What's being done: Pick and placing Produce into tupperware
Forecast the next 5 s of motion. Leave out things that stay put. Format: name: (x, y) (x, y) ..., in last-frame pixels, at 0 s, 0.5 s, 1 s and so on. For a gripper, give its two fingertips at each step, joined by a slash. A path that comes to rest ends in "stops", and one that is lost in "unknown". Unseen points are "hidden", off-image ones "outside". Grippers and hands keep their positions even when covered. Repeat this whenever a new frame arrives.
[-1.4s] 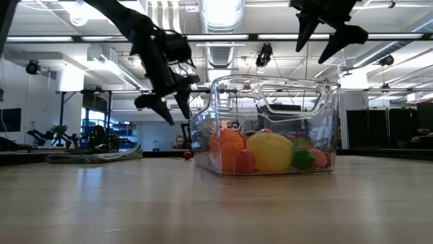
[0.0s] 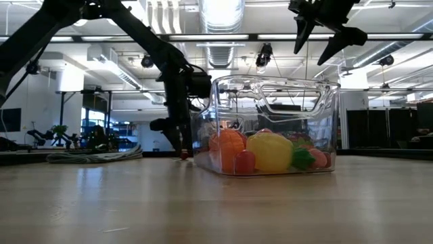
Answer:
dark red toy cherry: (185, 155) (184, 155) (183, 156) (185, 151) (206, 115) (229, 72) hidden hidden hidden hidden hidden
robot's left gripper: (178, 152)/(187, 152) (176, 155)/(183, 155) (176, 155)/(182, 155) (178, 154)/(181, 154) (207, 96)/(210, 94) (228, 86)/(233, 80) (220, 92)/(236, 77) (191, 81)/(202, 73) (192, 110)/(197, 107) (200, 140)/(199, 138) (211, 145)/(209, 143)
robot's right gripper: (296, 55)/(318, 66) (296, 55)/(318, 66) (296, 55)/(318, 66) (296, 55)/(318, 66) (298, 55)/(318, 66) (317, 61)/(335, 69) (325, 58)/(341, 67) (302, 57)/(317, 68) (267, 72)/(286, 82) (254, 82)/(274, 91) (260, 82)/(279, 90)

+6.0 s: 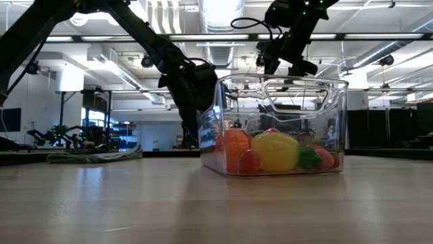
clear plastic container: (273, 126) (277, 126) (281, 126) (282, 126) (283, 126) (284, 126) (285, 126) (286, 126) (286, 126) (286, 126) (290, 126)
small orange-red toy fruit: hidden hidden hidden hidden hidden hidden hidden hidden hidden (229, 67) (240, 105)
robot's left gripper: (211, 150)/(209, 148) (209, 155)/(208, 156) (215, 152)/(214, 153) (212, 154)/(212, 153) (209, 155)/(210, 154) (209, 156)/(211, 156) (211, 159)/(212, 159) (212, 156)/(213, 156) (208, 111)/(210, 111) (228, 68)/(229, 62) (234, 120)/(238, 113)
robot's right gripper: (265, 85)/(283, 92) (266, 85)/(283, 92) (266, 85)/(283, 92) (266, 86)/(283, 92) (266, 86)/(283, 92) (266, 86)/(283, 92) (266, 86)/(283, 92) (266, 86)/(283, 92) (266, 86)/(282, 91) (276, 90)/(294, 96) (289, 93)/(303, 97)

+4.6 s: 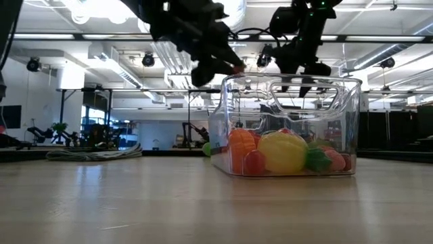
clear plastic container: (286, 126) (292, 126) (278, 126) (273, 127) (268, 127) (262, 127) stops
small orange-red toy fruit: (237, 69) (241, 114) hidden hidden hidden hidden hidden hidden hidden hidden hidden
robot's left gripper: (235, 73)/(237, 66) (236, 120)/(241, 112) (220, 114)/(233, 101) (187, 83)/(196, 76) (167, 82)/(176, 81) (166, 85)/(175, 84) (167, 83)/(176, 83) (167, 84)/(177, 83) (167, 84)/(177, 83) (166, 86)/(175, 86) (160, 100)/(170, 99)
robot's right gripper: (283, 92)/(299, 97) (289, 93)/(303, 97) (287, 93)/(300, 96) (251, 111)/(267, 119) (233, 140)/(250, 143) (233, 149)/(251, 151) (238, 150)/(251, 152) (239, 152)/(252, 155) (245, 148)/(255, 150) (233, 82)/(241, 91) (240, 64)/(243, 76)

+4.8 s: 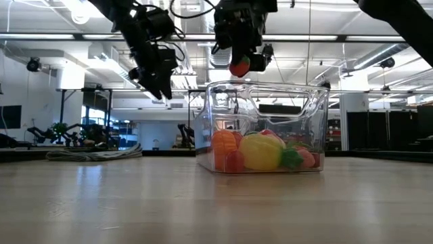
red toy strawberry: (239, 66) (247, 66) (252, 130) (252, 131) (252, 131) (252, 131) (252, 131) (252, 131) (252, 131) hidden hidden
robot's left gripper: (160, 98)/(169, 98) (162, 100)/(173, 97) (170, 97)/(180, 93) (200, 115)/(209, 112) (207, 128)/(214, 128) (204, 138)/(208, 138) (208, 141)/(211, 140) (208, 147)/(211, 147) (214, 138)/(216, 140) (225, 127)/(238, 123) (231, 139)/(246, 134)
robot's right gripper: (235, 64)/(240, 76) (245, 59)/(246, 73) (241, 37)/(250, 48) outside/(303, 12) (307, 26)/(327, 33) (314, 17)/(336, 25) (330, 2)/(351, 13) outside/(355, 11) stops

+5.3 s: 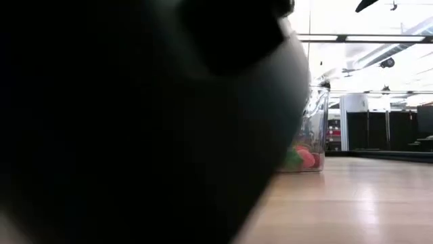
robot's left gripper: (234, 146)/(249, 140) (239, 142)/(254, 134) (237, 145)/(252, 139) (246, 118)/(258, 111) (246, 114)/(259, 104) (235, 130)/(249, 121) (211, 103)/(225, 98) (169, 80)/(182, 75) (155, 85)/(169, 77) stops
robot's right gripper: outside/(354, 10) outside/(354, 10) (336, 0)/(353, 10) outside/(353, 10) outside/(353, 10) (334, 1)/(354, 10) (297, 62)/(318, 68) (253, 111)/(272, 120) (243, 133)/(263, 139) (245, 146)/(266, 150) (247, 149)/(266, 153)

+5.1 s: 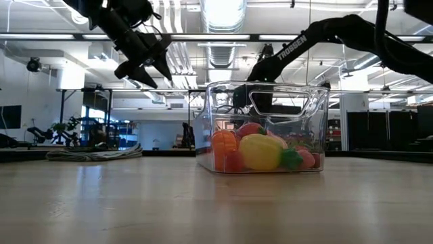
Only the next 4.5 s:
light green toy pear: hidden hidden hidden (252, 94) (244, 87) (233, 126) (231, 134) stops
robot's left gripper: (157, 86)/(170, 80) (157, 86)/(170, 79) (157, 86)/(170, 79) (162, 86)/(174, 77) (161, 57)/(170, 36) (133, 50)/(142, 26) (135, 48)/(140, 24) (121, 6)/outside (101, 26)/outside (106, 66)/(92, 39)
robot's right gripper: (247, 150)/(266, 153) (251, 153)/(265, 156) (251, 138)/(264, 141) (251, 86)/(260, 93) (251, 95)/(256, 95) (232, 85)/(245, 85) outside/(250, 10) outside outside/(282, 4) (327, 13)/(317, 51)

